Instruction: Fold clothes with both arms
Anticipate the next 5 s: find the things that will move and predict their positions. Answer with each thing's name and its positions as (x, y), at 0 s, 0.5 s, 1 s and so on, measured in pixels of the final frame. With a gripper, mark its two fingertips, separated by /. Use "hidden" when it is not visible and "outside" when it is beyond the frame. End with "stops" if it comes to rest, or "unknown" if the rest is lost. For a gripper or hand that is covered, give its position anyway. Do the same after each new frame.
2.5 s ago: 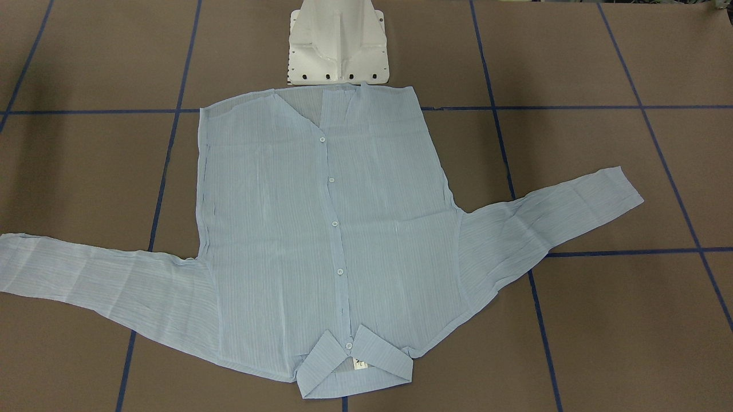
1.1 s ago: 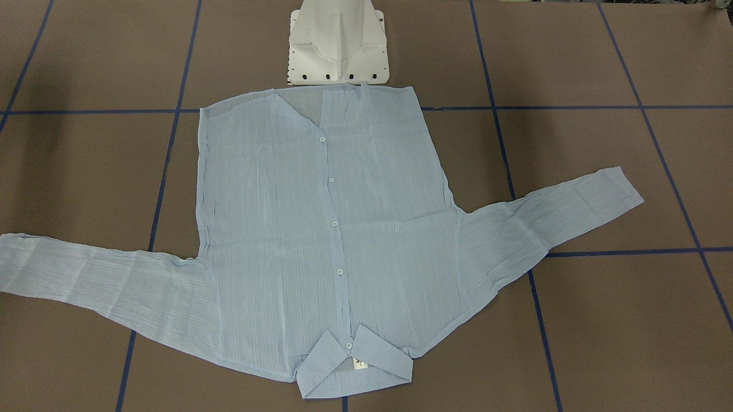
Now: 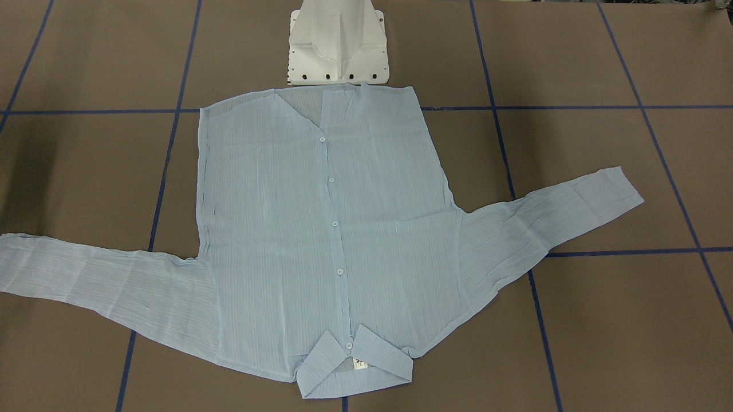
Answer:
light blue button-up shirt: (324, 240) (324, 240) (324, 240) (324, 240) (324, 240) (324, 240) (329, 240) (337, 240) (344, 239) (348, 237) (351, 236)
robot's right gripper: outside outside outside outside outside outside outside (67, 289)/(66, 289) (219, 286)/(218, 286) (332, 287)/(331, 286) (380, 257)/(380, 257)

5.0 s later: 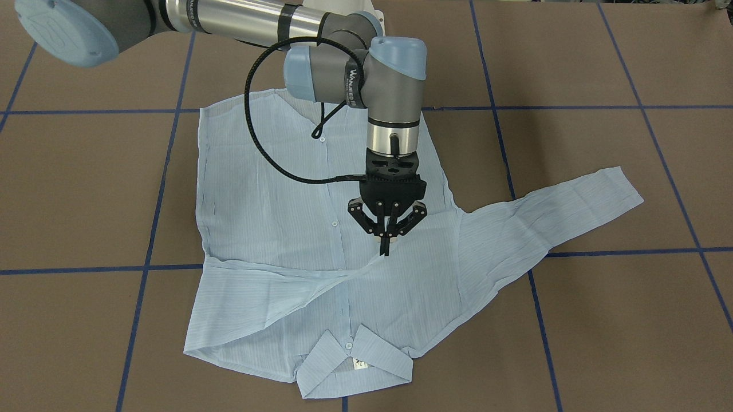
robot's left gripper: outside outside outside outside outside (711, 188)/(669, 169) (670, 181)/(633, 166) (645, 177)/(610, 165) (637, 176)/(607, 167) (629, 177)/(605, 170) (625, 173)/(605, 167)
robot's right gripper: (383, 255)/(382, 255) (408, 246)/(408, 246) (453, 251)/(423, 251) (427, 276)/(372, 273) (271, 279)/(210, 285) (61, 244)/outside (11, 215)/outside stops

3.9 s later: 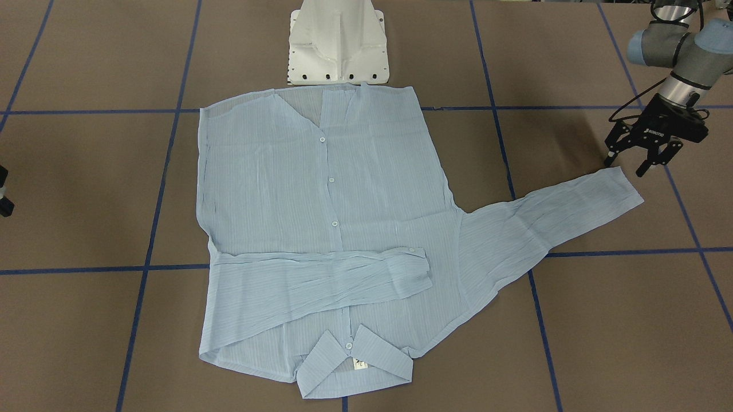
light blue button-up shirt: (353, 236) (353, 236) (353, 236) (353, 236) (353, 236) (352, 236) (349, 236) (343, 236) (336, 237) stops
robot's left gripper: (638, 176)/(607, 166) (630, 177)/(606, 170) (625, 174)/(604, 168) (623, 170)/(607, 165) (613, 167)/(613, 167) (606, 164)/(606, 164) (575, 173)/(575, 173) (509, 201)/(508, 201) (405, 224)/(405, 224) (344, 240)/(344, 240) (310, 242)/(309, 242)

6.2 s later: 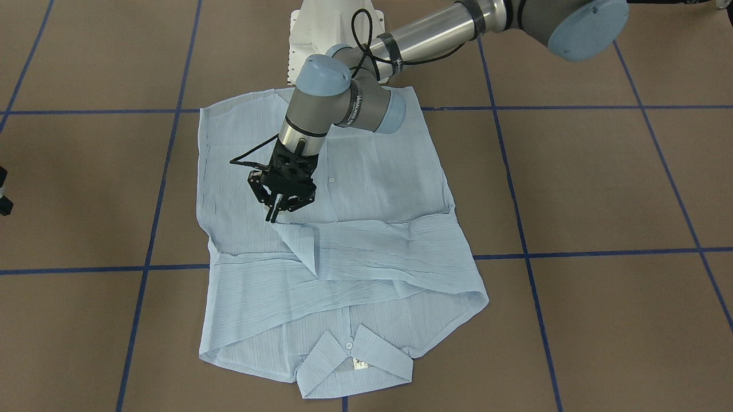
robot's left gripper: (276, 221)/(263, 217) (300, 217)/(259, 202) (355, 180)/(313, 163) (408, 137)/(368, 119) (427, 113)/(391, 103) (423, 92)/(393, 88) (422, 90)/(402, 89) (421, 90)/(404, 91) (417, 89)/(401, 90) stops
robot's right gripper: (8, 212)/outside (44, 212)/outside (135, 202)/(83, 213) (182, 145)/(138, 153) (200, 119)/(160, 126) (207, 114)/(168, 120) stops

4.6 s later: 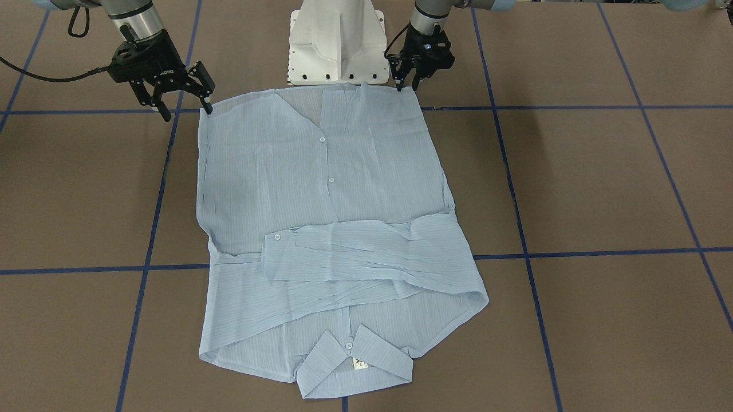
light blue button-up shirt: (330, 237) (330, 237) (330, 237) (330, 237) (330, 237) (330, 237) (330, 237) (330, 237) (329, 229) (329, 220) (329, 211)
robot's left gripper: (413, 90)/(399, 91) (415, 92)/(401, 93) (408, 94)/(408, 94) (406, 92)/(406, 92) (405, 92)/(405, 92) (405, 92)/(405, 92) (404, 91)/(404, 91) (403, 91)/(403, 91) (402, 89)/(402, 89) (396, 64)/(396, 64) (406, 3)/(406, 3)
robot's right gripper: (209, 114)/(171, 121) (209, 114)/(171, 121) (209, 114)/(171, 121) (204, 115)/(168, 117) (203, 111)/(173, 112) (206, 116)/(186, 116) (215, 118)/(197, 118) (213, 117)/(200, 117) (205, 116)/(205, 116) (206, 88)/(205, 88) (198, 36)/(198, 36)

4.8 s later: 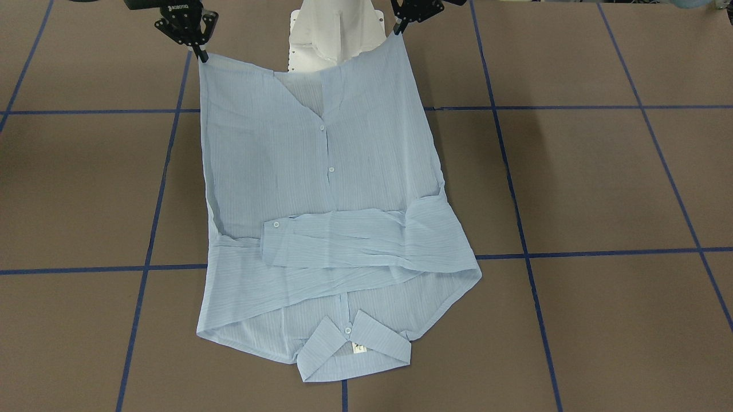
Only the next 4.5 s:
light blue button-up shirt: (329, 216) (329, 205) (330, 195) (332, 215) (334, 229) (334, 241) (335, 244) stops
robot's left gripper: (397, 32)/(397, 32) (413, 2)/(413, 2) (414, 76)/(414, 76) (426, 141)/(426, 141) (445, 210)/(444, 210) (466, 259)/(466, 259) (485, 274)/(485, 274) (494, 266)/(467, 261) (489, 222)/(450, 213) (459, 187)/(426, 180)
robot's right gripper: (204, 59)/(204, 59) (196, 32)/(196, 32) (221, 80)/(221, 80) (224, 155)/(224, 155) (215, 241)/(215, 241) (207, 285)/(207, 285) (199, 290)/(199, 290) (213, 291)/(188, 290) (222, 288)/(172, 286) (222, 287)/(172, 285)

